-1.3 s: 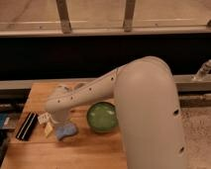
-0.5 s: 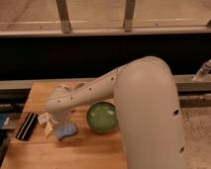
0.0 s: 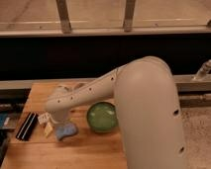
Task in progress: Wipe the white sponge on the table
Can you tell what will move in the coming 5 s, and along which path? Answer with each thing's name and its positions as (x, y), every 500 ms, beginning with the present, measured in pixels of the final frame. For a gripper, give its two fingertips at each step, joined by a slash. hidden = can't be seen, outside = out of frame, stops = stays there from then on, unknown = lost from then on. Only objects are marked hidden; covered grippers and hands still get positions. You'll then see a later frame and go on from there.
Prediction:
robot's right gripper: (47, 137)/(69, 124) (47, 137)/(69, 124) (47, 137)/(69, 124) (47, 137)/(69, 124) (47, 137)/(69, 124) (47, 135)/(69, 120) (52, 132)/(73, 117) (60, 136)/(79, 124) stops

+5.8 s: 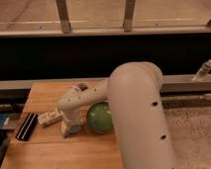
blue sponge: (71, 129) (60, 135) (59, 140) (67, 132) (65, 123) (57, 128) (59, 135) (68, 135) (70, 129) (67, 126) (65, 130)
robot's right gripper: (70, 131)/(74, 128) (65, 131)/(66, 130) (61, 138)/(62, 137) (71, 128)/(72, 127) (67, 120)/(68, 119) (56, 126)/(57, 125) (61, 132)/(62, 131) (69, 134)/(70, 133) (73, 125)/(74, 124) (65, 125)/(66, 124) (64, 126)/(65, 125)

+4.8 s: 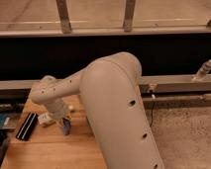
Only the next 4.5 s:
blue sponge: (65, 126) (64, 137) (68, 136) (73, 127) (72, 124) (71, 124) (65, 131) (67, 134) (73, 129) (76, 126)
robot's right gripper: (65, 125)/(66, 124) (62, 135)/(63, 134) (69, 136)/(70, 135) (76, 124)/(77, 123) (74, 122)/(75, 121) (72, 122)/(73, 121) (66, 128)/(67, 127) (64, 138)/(65, 137) (76, 130)/(77, 129) (74, 123)/(75, 122)

